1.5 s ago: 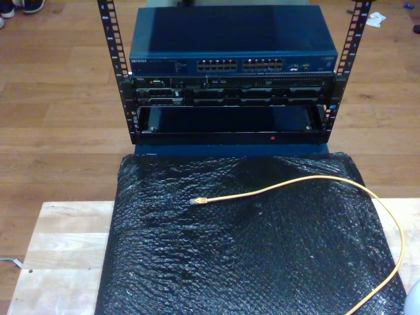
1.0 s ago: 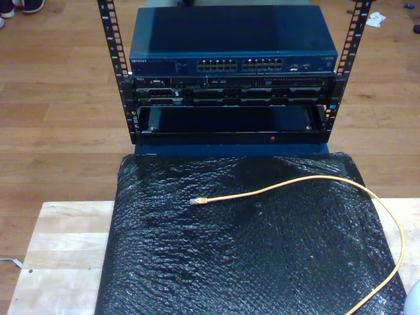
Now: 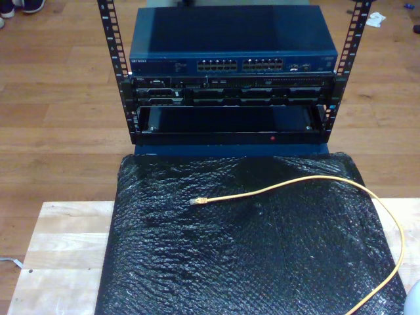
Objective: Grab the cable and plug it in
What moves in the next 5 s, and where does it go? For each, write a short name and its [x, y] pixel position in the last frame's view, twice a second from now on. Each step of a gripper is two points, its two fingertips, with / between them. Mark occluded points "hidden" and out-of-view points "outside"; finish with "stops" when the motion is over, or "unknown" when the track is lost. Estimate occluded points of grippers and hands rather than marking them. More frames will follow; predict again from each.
robot's left gripper: outside outside outside outside outside outside [54, 295]/outside [75, 289]/outside [93, 275]/outside [102, 260]/[82, 306] [101, 251]/[81, 294]

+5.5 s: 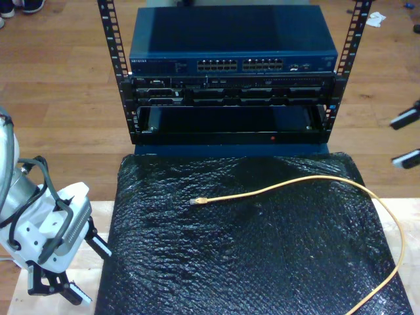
robot's right gripper: [404, 165]/[401, 128] [367, 157]/[364, 121] [341, 165]/[337, 130] [300, 176]/[293, 141] [254, 183]/[247, 150] [240, 191]/[233, 157] [227, 196]/[223, 163] [214, 216]/[209, 184] [211, 211]/[208, 188] [212, 211]/[209, 191] [212, 208]/[210, 192]

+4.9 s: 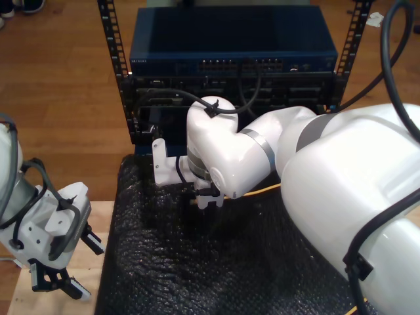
yellow ethernet cable: [341, 179] [341, 179] [341, 179] [342, 180] [348, 182] [353, 185] [358, 188] [360, 192] [361, 195] [363, 199] [363, 201]
robot's left gripper: [99, 252]/[84, 292] [99, 252]/[84, 292] [99, 252]/[84, 292] [99, 252]/[85, 292] [101, 257]/[86, 297] [109, 258]/[95, 298] [115, 254]/[102, 294] [121, 245]/[110, 286] [135, 227]/[127, 267] [160, 206]/[154, 246] [174, 187]/[170, 226]
robot's right gripper: [212, 208]/[210, 192] [213, 207]/[211, 192] [212, 204]/[211, 195] [212, 202]/[212, 197] [220, 201]/[220, 196] [235, 194]/[235, 189] [234, 194]/[233, 190] [237, 191]/[236, 186] [251, 194]/[250, 189] [253, 185]/[252, 180] [254, 179]/[254, 174]

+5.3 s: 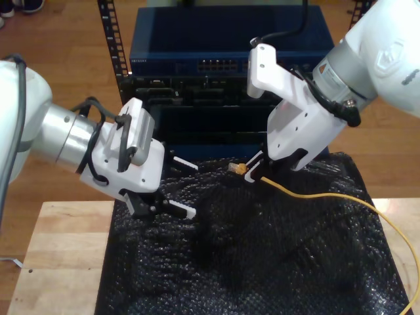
yellow ethernet cable: [363, 202] [362, 202] [360, 204] [358, 205] [356, 205] stops
robot's left gripper: [193, 173]/[190, 212] [207, 160]/[204, 196] [211, 159]/[209, 191] [217, 164]/[214, 194] [224, 164]/[220, 195] [224, 162]/[219, 194] [221, 162]/[216, 190] [221, 167]/[218, 185] [221, 169]/[219, 184] [218, 170]/[217, 180] [221, 171]/[220, 176]
robot's right gripper: [254, 176]/[255, 171] [253, 176]/[253, 171] [252, 182]/[253, 177] [246, 187]/[245, 181] [241, 185]/[241, 180] [241, 184]/[241, 178] stops

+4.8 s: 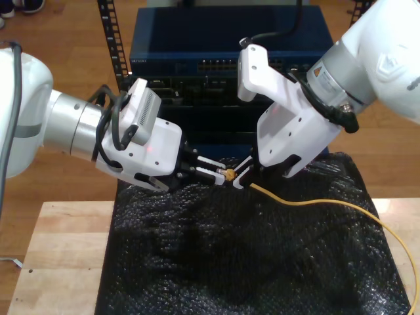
yellow ethernet cable: [356, 207] [356, 209] [355, 209] [347, 212] [336, 213] [326, 214] [317, 215] [308, 216] [301, 217] [295, 218] [294, 218]
robot's left gripper: [219, 173]/[218, 180] [222, 170]/[221, 175] [223, 172]/[223, 177] [206, 154]/[205, 157] [190, 149]/[189, 152] [186, 144]/[184, 146] [185, 147]/[183, 149] [182, 145]/[179, 146] [177, 142]/[173, 143] [176, 143]/[171, 144] [174, 145]/[169, 145]
robot's right gripper: [242, 182]/[242, 177] [243, 186]/[242, 174] [252, 180]/[247, 137] [254, 166]/[248, 119] [264, 168]/[252, 111] [257, 156]/[244, 92] [240, 155]/[228, 92] [213, 162]/[199, 98] [210, 165]/[196, 104] [200, 160]/[189, 113] [199, 153]/[191, 115]

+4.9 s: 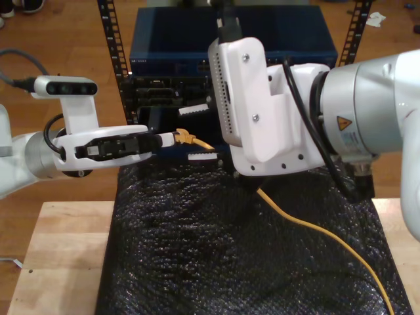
yellow ethernet cable: [293, 220] [298, 213] [297, 213] [298, 203] [299, 199] [299, 199] [297, 205] [297, 204] [298, 201] stops
robot's left gripper: [174, 144]/[170, 145] [174, 147]/[169, 147] [172, 148]/[167, 148] [171, 149]/[166, 148] [171, 149]/[166, 149] [172, 149]/[166, 149] [172, 149]/[166, 149] [172, 149]/[166, 149] [171, 149]/[166, 149] [174, 150]/[155, 149] [181, 150]/[138, 147]
robot's right gripper: [198, 152]/[191, 115] [197, 150]/[191, 119] [193, 150]/[188, 127] [192, 149]/[188, 129] [191, 146]/[188, 132] [191, 146]/[188, 132] [187, 148]/[184, 134] [187, 149]/[184, 134] [186, 147]/[184, 135] stops

